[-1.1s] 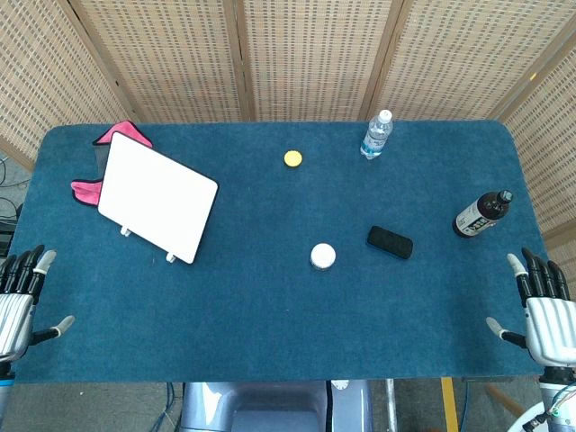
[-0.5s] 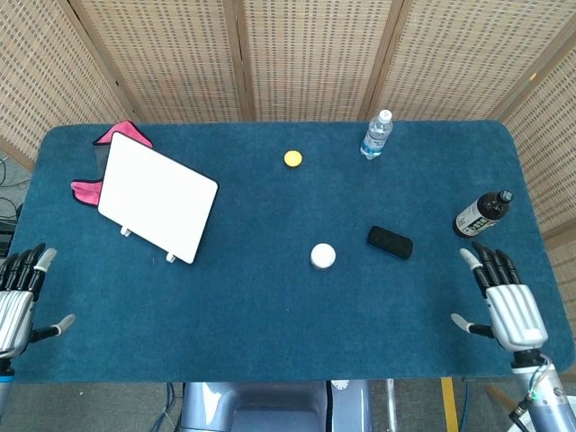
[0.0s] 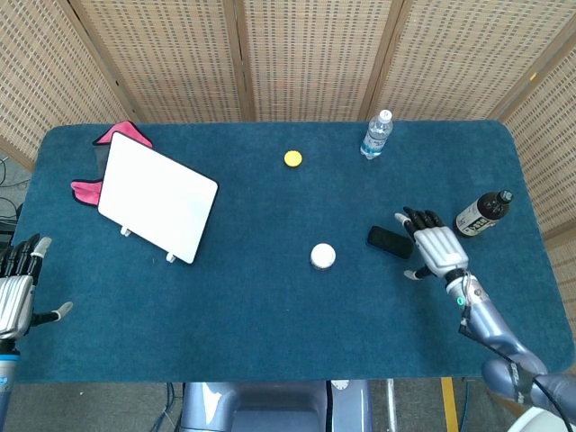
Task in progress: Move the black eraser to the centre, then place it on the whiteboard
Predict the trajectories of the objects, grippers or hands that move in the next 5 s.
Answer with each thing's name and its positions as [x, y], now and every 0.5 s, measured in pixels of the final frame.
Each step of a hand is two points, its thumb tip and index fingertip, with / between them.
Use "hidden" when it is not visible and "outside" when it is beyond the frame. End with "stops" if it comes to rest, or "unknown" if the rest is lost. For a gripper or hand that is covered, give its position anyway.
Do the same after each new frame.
black eraser: [390, 242] [390, 242] [387, 242] [363, 245] [303, 266] [269, 280] stops
left robot hand: [70, 304]/[48, 239] [72, 299]/[52, 234] [70, 297]/[49, 232] [71, 297]/[50, 232] [72, 298]/[53, 233] [72, 297]/[52, 232] [80, 294]/[66, 228] [125, 291]/[127, 226] [203, 303]/[215, 238] [248, 305]/[257, 243] [265, 302]/[273, 245]
right robot hand: [406, 274]/[397, 215] [392, 261]/[384, 211] [389, 257]/[384, 218] [366, 261]/[360, 222] [312, 281]/[292, 244] [276, 292]/[251, 249] [310, 277]/[289, 220] [413, 265]/[418, 204] [464, 280]/[486, 220] stops

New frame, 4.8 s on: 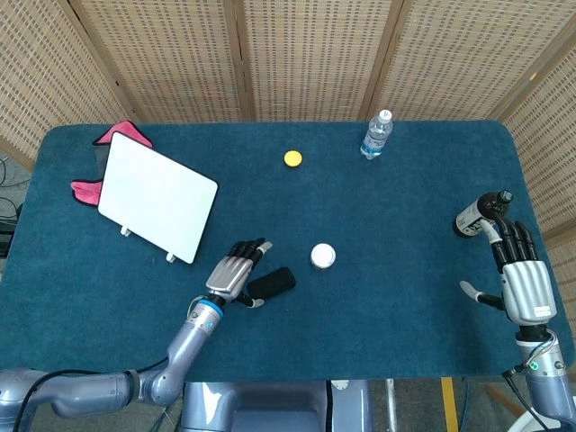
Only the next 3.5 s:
black eraser: [271, 284] [271, 284] [272, 283] [258, 267] [193, 230] [145, 210] [152, 200] [159, 199]
left robot hand: [262, 302]/[270, 244] [269, 301]/[277, 247] [270, 298]/[274, 265] [257, 283]/[259, 253] [194, 247]/[193, 218] [149, 227]/[140, 198] [155, 216]/[142, 179] [159, 216]/[130, 163]
right robot hand: [462, 283]/[482, 221] [462, 284]/[481, 222] [462, 284]/[481, 222] [461, 286]/[480, 224] [456, 288]/[475, 226] [452, 290]/[467, 227] stops

